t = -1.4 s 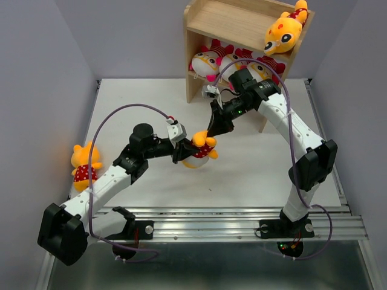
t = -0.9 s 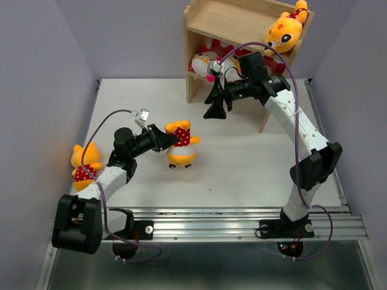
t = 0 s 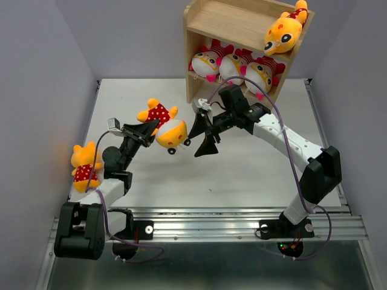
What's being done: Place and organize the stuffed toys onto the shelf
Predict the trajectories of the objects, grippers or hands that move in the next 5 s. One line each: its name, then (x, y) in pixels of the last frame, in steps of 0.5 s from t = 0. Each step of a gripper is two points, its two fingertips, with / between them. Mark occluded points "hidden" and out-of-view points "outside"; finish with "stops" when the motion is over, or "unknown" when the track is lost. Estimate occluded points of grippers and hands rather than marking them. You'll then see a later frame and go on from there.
orange plush toy in red dotted shirt: (166, 126) (165, 126) (163, 126) (171, 114) (203, 55) (235, 15) (242, 14) (249, 13) (253, 16) (256, 19) (256, 19)
robot's left gripper: (159, 121)/(158, 119) (156, 121)/(155, 120) (155, 124)/(153, 123) (157, 129)/(151, 122) (139, 118)/(138, 112) (138, 129)/(144, 123) (140, 135)/(146, 128) (140, 136)/(146, 129) (140, 138)/(146, 131) (140, 138)/(146, 132) (134, 138)/(144, 130)
robot's right gripper: (194, 155)/(189, 138) (185, 146)/(185, 131) (182, 133)/(182, 132) (183, 120)/(183, 120) (197, 73)/(197, 73) (243, 26)/(244, 26) (253, 22)/(253, 21) (254, 23)/(259, 22) (250, 23)/(265, 21) (242, 22)/(261, 17) (230, 32)/(255, 11)

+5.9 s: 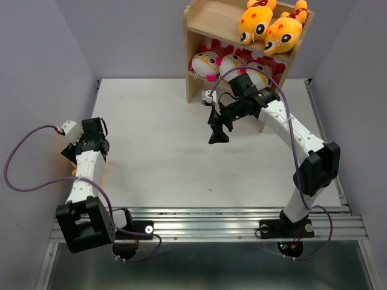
orange plush toy in red dotted shirt: (86, 166) (88, 165) (120, 148) (158, 133) (171, 131) (174, 128) (191, 138) (196, 143) (184, 140) (173, 137) (162, 135)
robot's left gripper: (79, 163)/(92, 147) (83, 160)/(90, 153) (116, 144)/(116, 144) (164, 131)/(164, 131) (168, 127)/(168, 127) (165, 133)/(172, 131) (157, 136)/(170, 139) (171, 147)/(179, 143) (180, 151)/(187, 146) (180, 147)/(180, 147) (161, 144)/(161, 144)
robot's right gripper: (208, 143)/(208, 124) (210, 150)/(209, 133) (210, 150)/(208, 132) (185, 146)/(188, 132) (174, 131)/(182, 123) (179, 125)/(180, 122) (200, 136)/(199, 133) (202, 147)/(201, 144) (197, 147)/(195, 145) (194, 149)/(192, 126) (179, 154)/(184, 134)

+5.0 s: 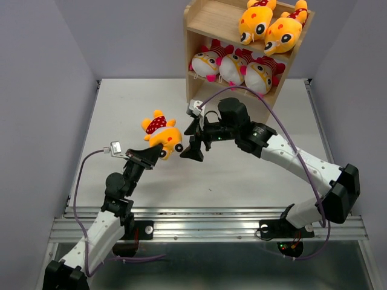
orange plush toy in red dotted shirt: (162, 135) (157, 132) (154, 122) (152, 88) (177, 42) (202, 17) (212, 15) (220, 13) (224, 13) (225, 13) (227, 14)
robot's left gripper: (161, 144)/(161, 144) (157, 141)/(157, 141) (156, 141)/(156, 141) (149, 140)/(155, 139) (138, 146)/(146, 143) (139, 148)/(149, 144) (140, 147)/(149, 144) (140, 147)/(149, 144) (141, 147)/(149, 144) (142, 147)/(151, 144) (136, 141)/(150, 137)
robot's right gripper: (179, 154)/(184, 134) (169, 143)/(177, 134) (164, 134)/(168, 133) (162, 114)/(162, 114) (183, 39)/(183, 38) (204, 31)/(205, 30) (225, 13)/(226, 14) (219, 13)/(232, 14) (215, 10)/(234, 11) outside (194, 97)/(203, 74)

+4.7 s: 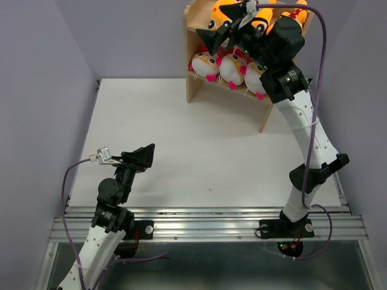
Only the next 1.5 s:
robot's left gripper: (142, 147)/(152, 143) (132, 141)/(148, 136) (130, 145)/(147, 138) (131, 142)/(150, 136)
robot's right gripper: (196, 30)/(218, 8) (203, 124)/(214, 107) (240, 123)/(261, 117) (262, 127)/(285, 125)

